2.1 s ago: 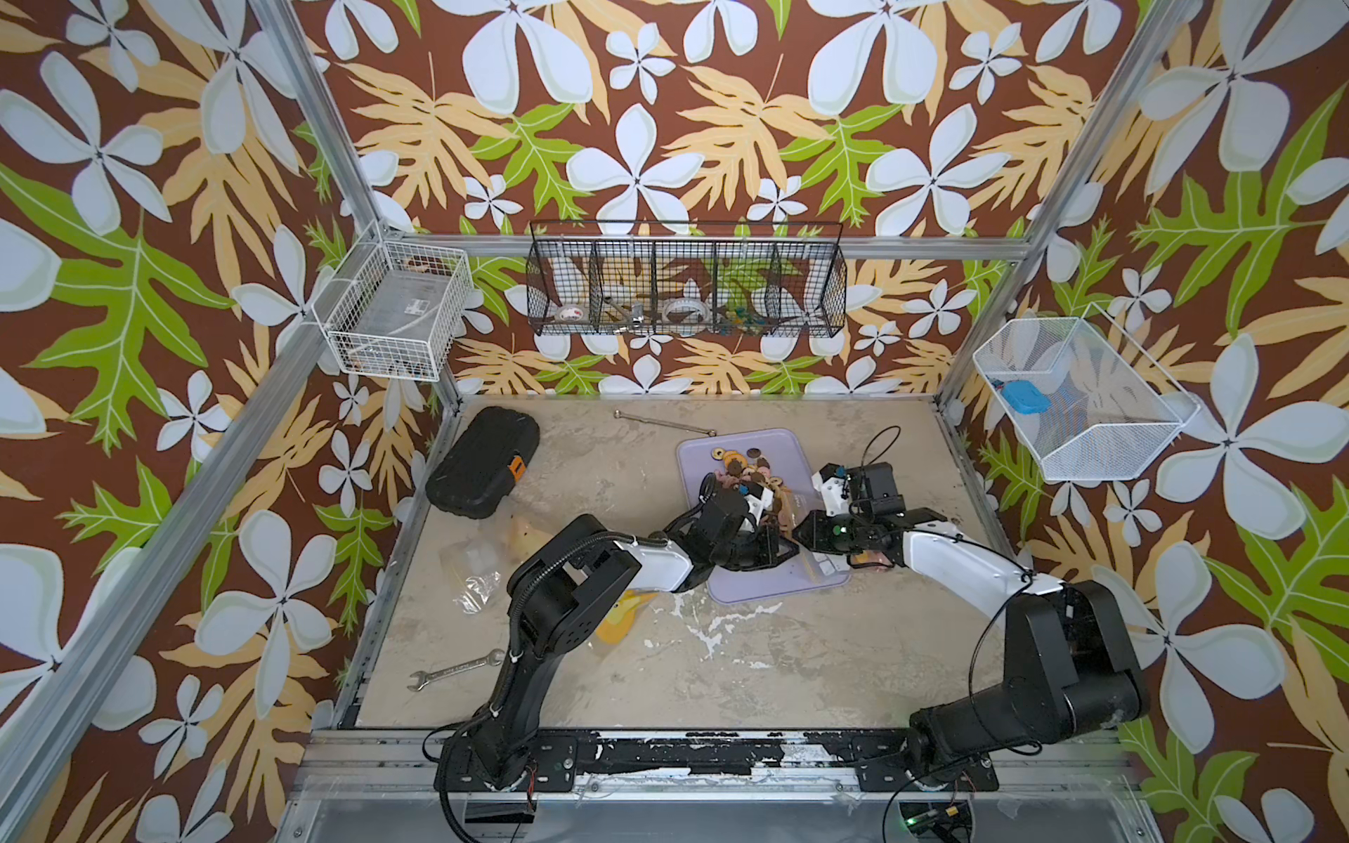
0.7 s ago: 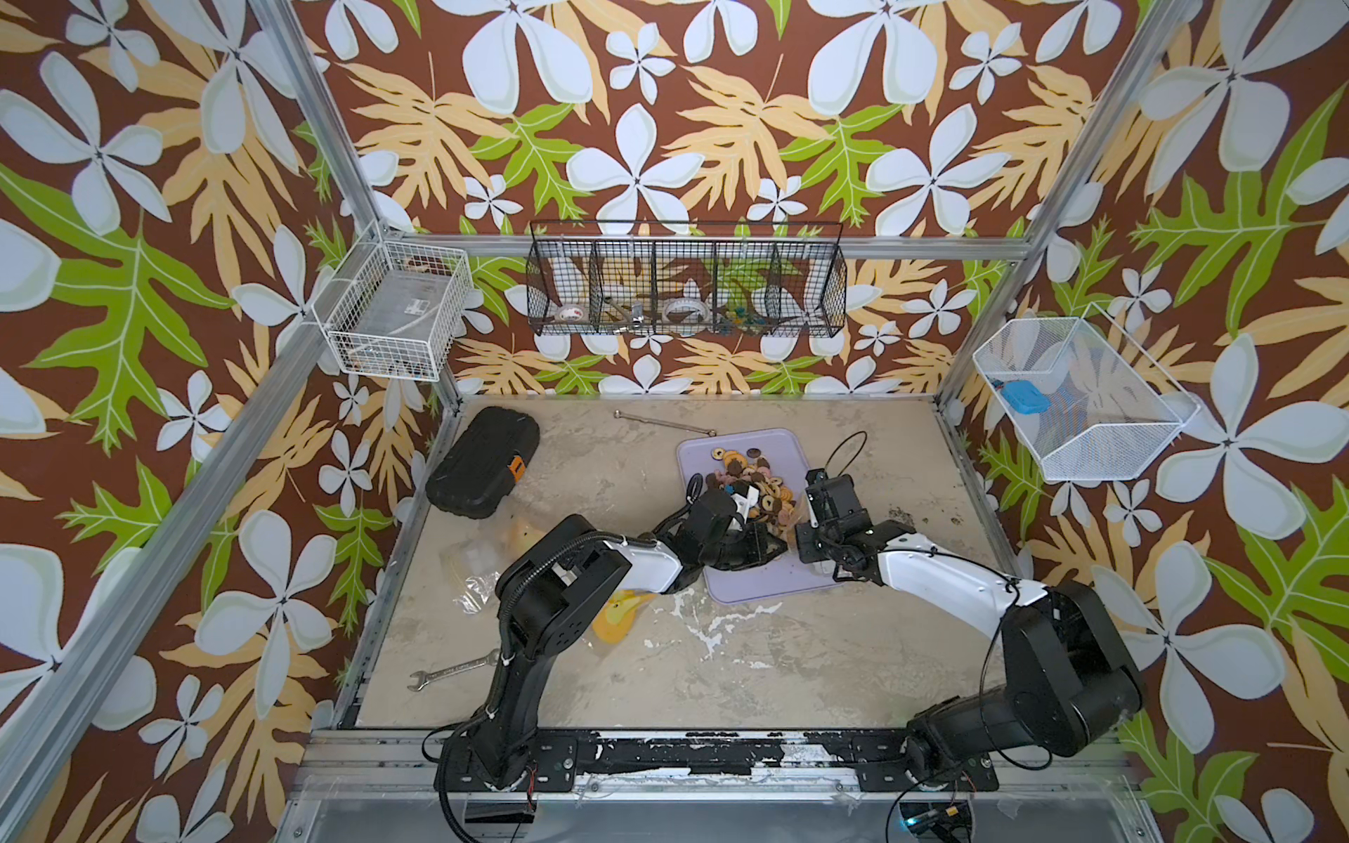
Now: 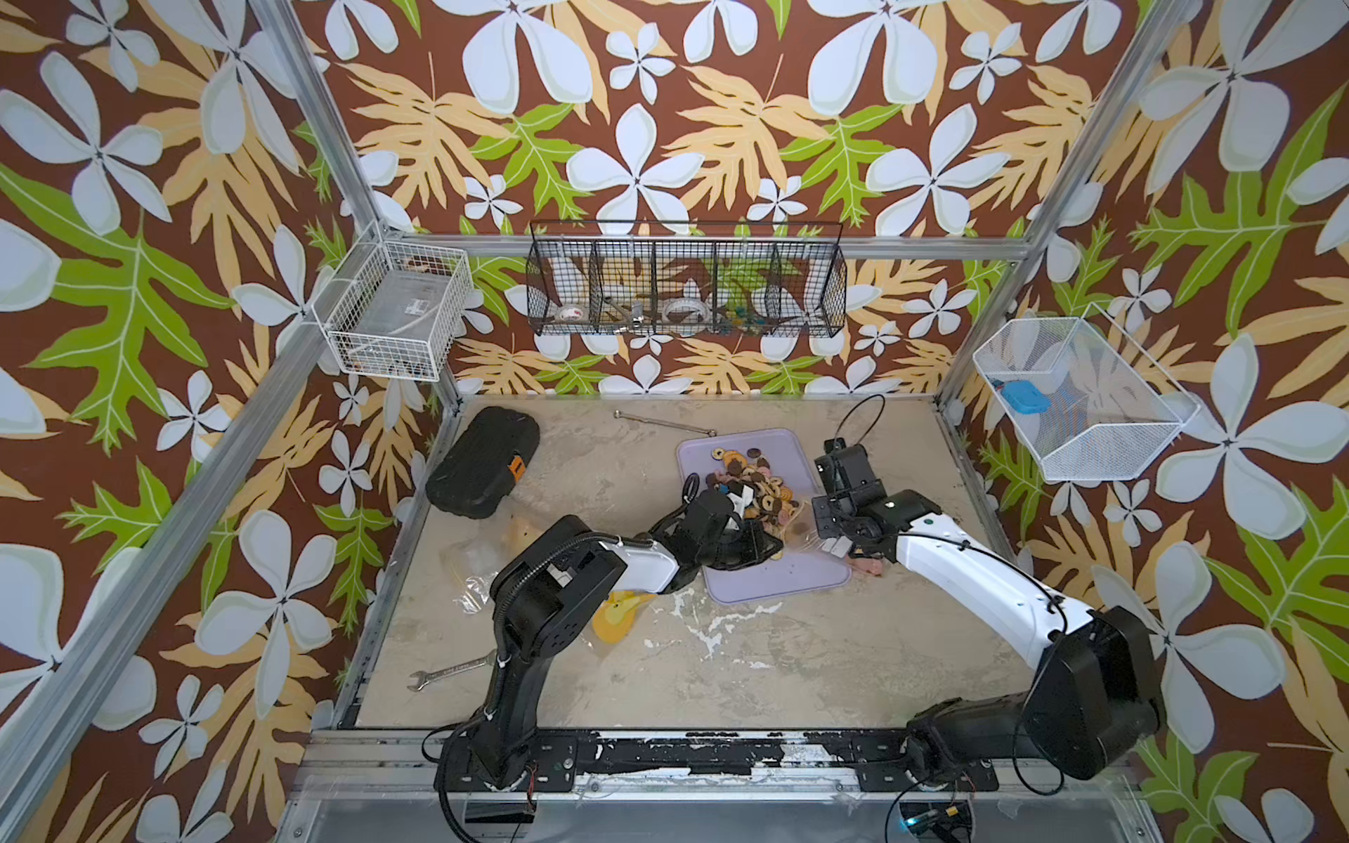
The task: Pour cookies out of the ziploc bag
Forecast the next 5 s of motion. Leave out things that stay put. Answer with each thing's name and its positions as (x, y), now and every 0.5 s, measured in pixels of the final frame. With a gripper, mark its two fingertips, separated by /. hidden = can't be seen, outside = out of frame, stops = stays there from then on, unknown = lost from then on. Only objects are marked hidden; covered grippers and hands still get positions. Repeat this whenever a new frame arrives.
clear ziploc bag with yellow print: (839, 542) (839, 542) (839, 542) (839, 542) (841, 542) (843, 542) (838, 551) (828, 550) (816, 548) (806, 545) (800, 540)
batch of assorted cookies: (860, 558) (860, 558) (860, 558) (860, 558) (861, 560) (861, 563) (848, 570) (834, 569) (820, 565) (808, 562) (804, 559)
robot's left gripper: (780, 545)/(781, 544) (753, 540)/(783, 534) (769, 518)/(803, 523) (795, 530)/(824, 533) (819, 553)/(838, 556) (834, 540)/(835, 540) (832, 544)/(833, 544) (865, 537)/(866, 537) (836, 510)/(837, 510) (811, 498)/(812, 498) (811, 502)/(811, 502)
robot's right gripper: (839, 506)/(841, 506) (794, 517)/(820, 511) (847, 522)/(901, 531) (863, 536)/(918, 553) (889, 531)/(944, 555) (879, 536)/(932, 559) (873, 539)/(923, 564) (884, 535)/(934, 563) (873, 541)/(918, 569) (844, 555)/(880, 580) (814, 582)/(842, 604)

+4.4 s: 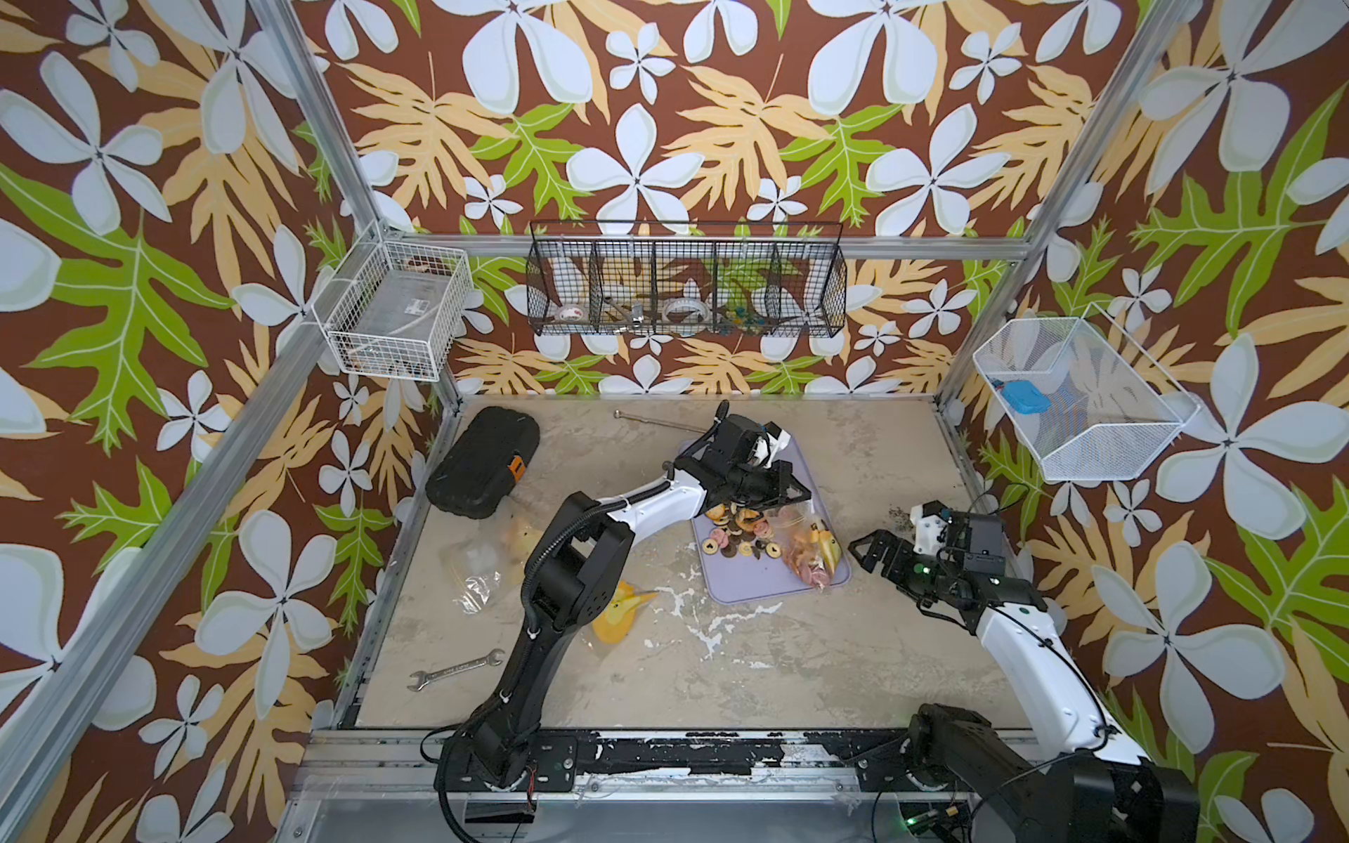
clear ziploc bag with yellow print: (807, 546) (801, 541) (795, 537) (790, 533) (786, 531) (783, 529) (782, 528) (782, 527) (783, 524) (786, 514) (786, 533)
batch of assorted cookies: (809, 563) (805, 560) (800, 557) (796, 553) (790, 549) (785, 545) (783, 544) (781, 544) (782, 540) (790, 528) (789, 549)
robot's left gripper: (811, 497)/(812, 496) (812, 500)/(812, 499) (806, 499)/(807, 499) (788, 489)/(789, 489) (784, 488)/(785, 488) (782, 491)/(783, 491) (779, 489)/(780, 489) (779, 489)/(780, 488) (781, 485)/(782, 485) (794, 473)/(795, 473) (794, 506)/(795, 506)
robot's right gripper: (850, 547)/(888, 572) (816, 579)/(845, 600) (802, 561)/(824, 584) (807, 546)/(828, 561) (801, 573)/(818, 588) (774, 515)/(787, 529) (791, 542)/(808, 554) (778, 550)/(794, 563) (786, 547)/(787, 548) (817, 511)/(818, 511) (821, 502)/(822, 503)

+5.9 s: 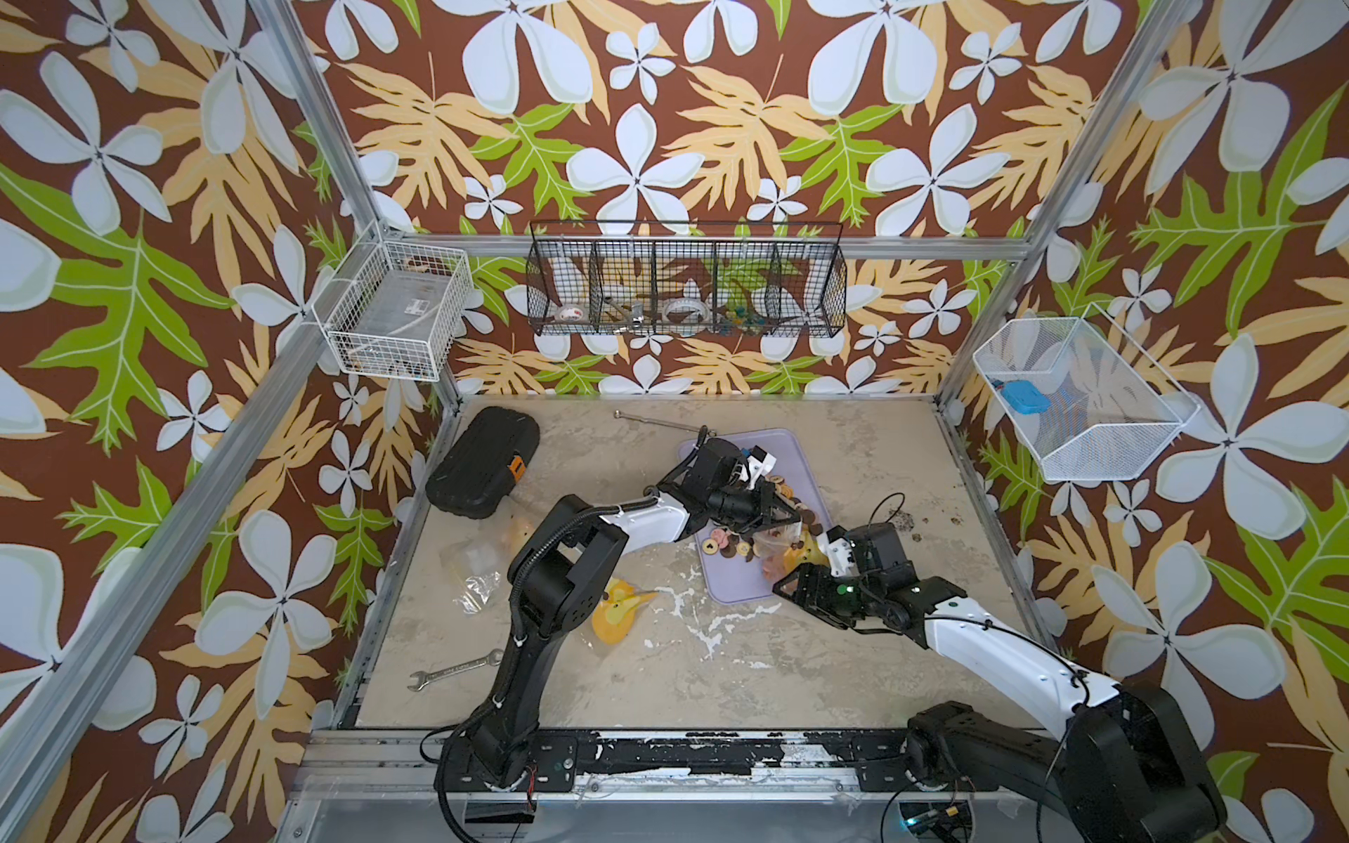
clear ziploc bag with yellow print: (786, 546) (785, 544) (798, 549) (813, 555) (804, 551) (799, 548) (801, 534) (806, 550) (809, 559) stops
batch of assorted cookies: (778, 558) (780, 557) (796, 560) (813, 565) (805, 567) (798, 562) (798, 547) (797, 561) (802, 572) stops
robot's left gripper: (799, 518)/(800, 518) (798, 516)/(799, 515) (805, 505)/(806, 505) (825, 529)/(826, 529) (789, 529)/(809, 516) (750, 529)/(784, 521) (735, 524)/(773, 522) (740, 526)/(777, 527) (757, 539)/(794, 545) (779, 561)/(822, 582) (793, 550)/(829, 569)
robot's right gripper: (774, 589)/(800, 605) (780, 584)/(781, 585) (808, 541)/(808, 542) (822, 535)/(823, 536) (825, 556)/(826, 557) (810, 548)/(811, 549) (811, 523)/(812, 523) (814, 528)/(815, 528) (807, 520)/(821, 533) (836, 514)/(869, 540) (847, 537)/(882, 566)

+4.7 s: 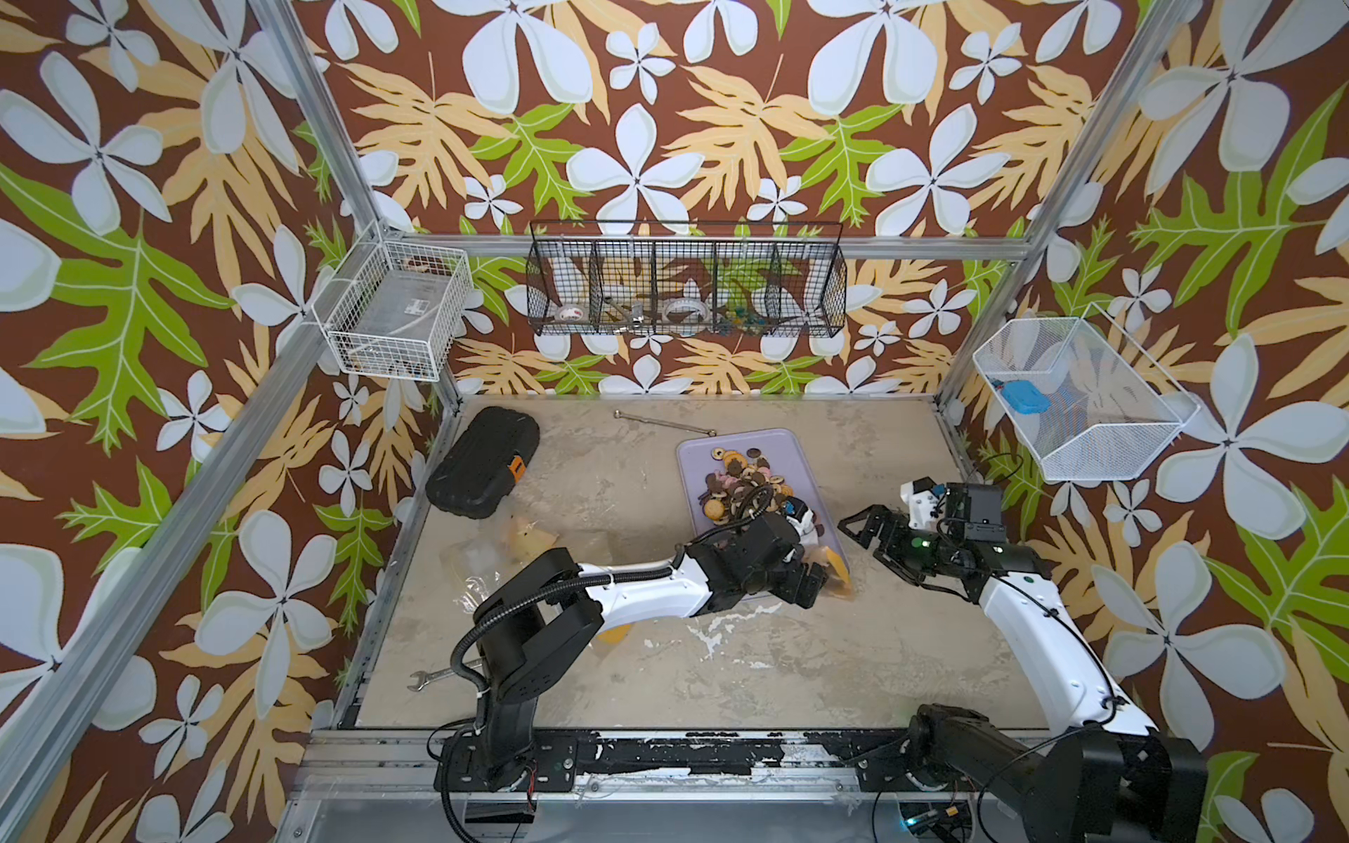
clear ziploc bag with yellow print: (814, 561) (814, 561) (822, 561) (812, 557) (801, 552) (792, 550) (786, 549) stops
batch of assorted cookies: (809, 573) (809, 573) (818, 573) (806, 572) (793, 570) (784, 568) (779, 565) stops
robot's left gripper: (782, 556)/(826, 579) (800, 558)/(820, 568) (820, 555)/(821, 556) (840, 544)/(841, 545) (791, 535)/(792, 536) (786, 535)/(787, 535) stops
robot's right gripper: (839, 525)/(873, 552) (849, 544)/(884, 574) (855, 550)/(891, 581) (862, 555)/(898, 587) (851, 563)/(883, 594) (821, 549)/(844, 576) (821, 524)/(845, 545) (798, 517)/(814, 540) (817, 533)/(840, 553) (815, 554)/(826, 566) (818, 553)/(819, 554)

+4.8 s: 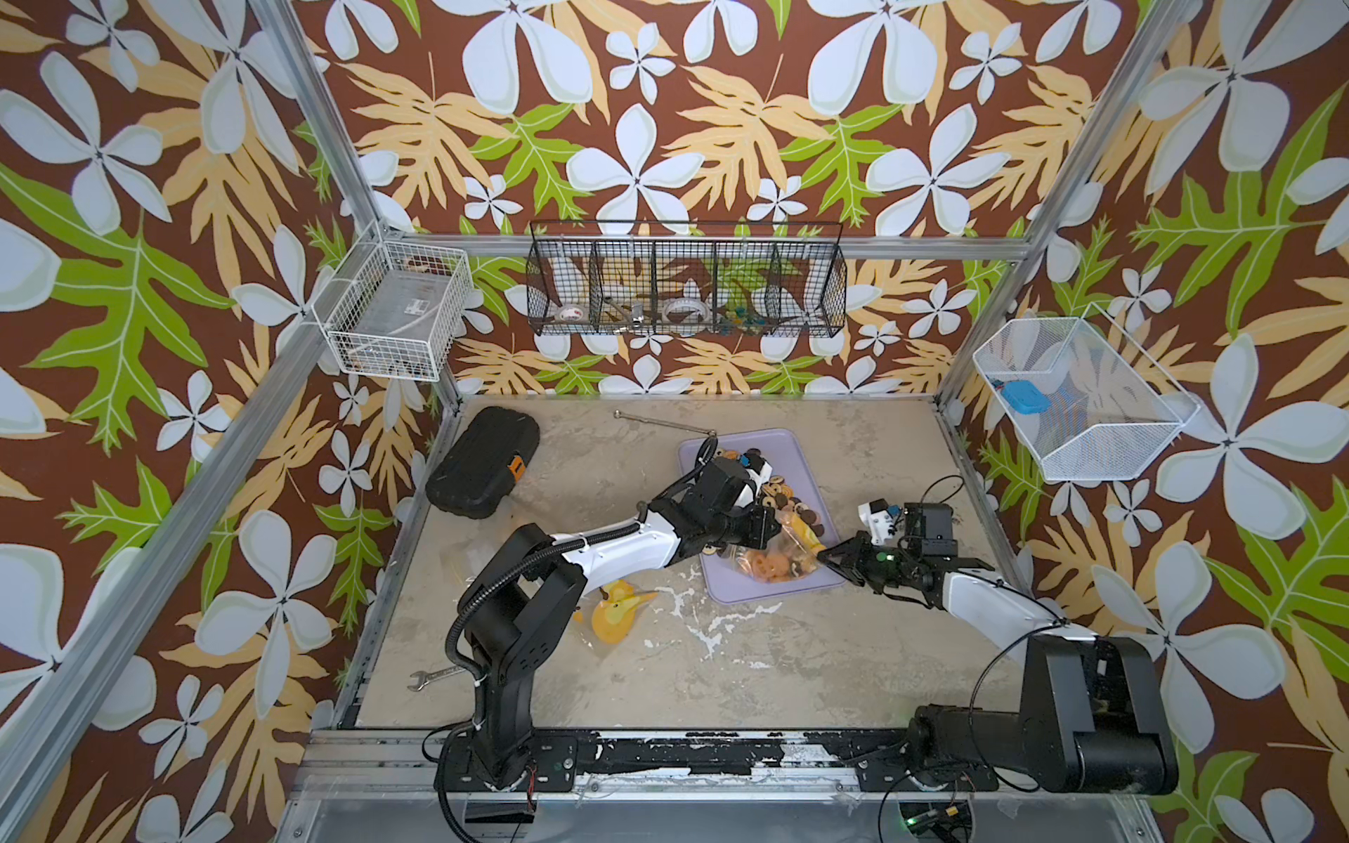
clear ziploc bag with yellow print: (780, 544) (789, 535) (788, 530) (780, 527) (776, 521) (772, 514) stops
robot's left gripper: (779, 528)/(780, 528) (796, 517)/(797, 517) (803, 500)/(804, 500) (766, 504)/(767, 504) (696, 488)/(737, 486) (636, 504)/(673, 493) stops
robot's right gripper: (818, 556)/(820, 558) (821, 538)/(822, 538) (828, 522)/(829, 523) (818, 512)/(819, 513) (789, 495)/(790, 496) (778, 475)/(779, 476) (772, 463)/(773, 464) (772, 455)/(773, 456) (777, 474)/(778, 474) (780, 492)/(780, 493) (780, 500)/(781, 501)

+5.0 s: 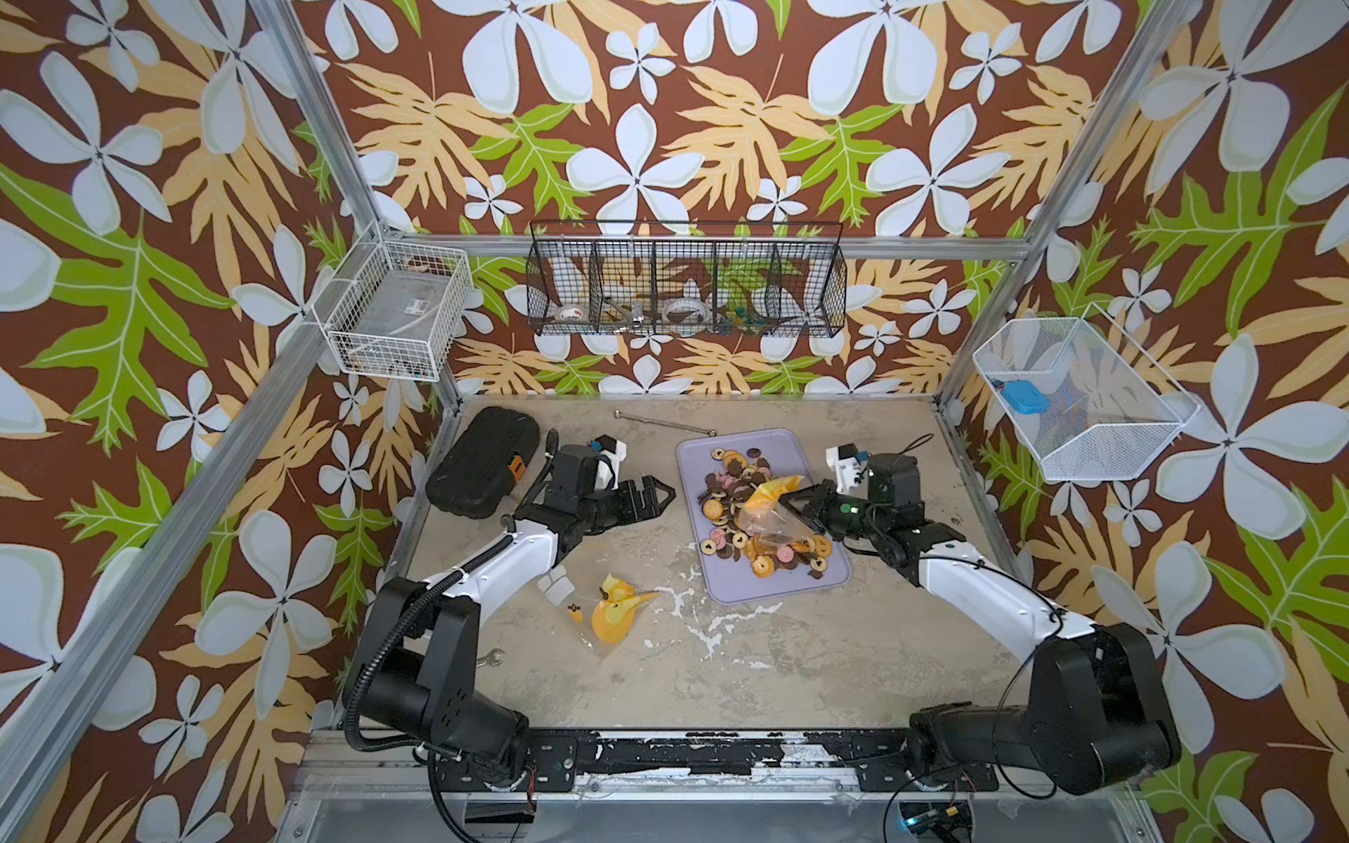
clear ziploc bag with yellow print: (771, 508) (762, 484) (755, 469) (756, 487) (759, 492) (759, 484) (777, 469) (815, 432) (837, 441) (839, 453) (839, 453)
robot's left gripper: (637, 505)/(673, 494) (637, 505)/(673, 494) (637, 505)/(673, 494) (639, 506)/(676, 495) (639, 507)/(676, 496) (640, 508)/(676, 497) (639, 506)/(676, 496) (639, 508)/(676, 497) (641, 508)/(677, 497) (550, 493)/(602, 484) (511, 526)/(563, 522)
robot's right gripper: (780, 500)/(781, 501) (781, 469)/(782, 470) (781, 486)/(782, 486) (782, 458)/(783, 458) (777, 486)/(778, 487) (779, 475)/(780, 476) (788, 464)/(789, 465) (853, 373)/(854, 374) (833, 478)/(864, 505) (887, 491)/(931, 518) (906, 506)/(953, 534)

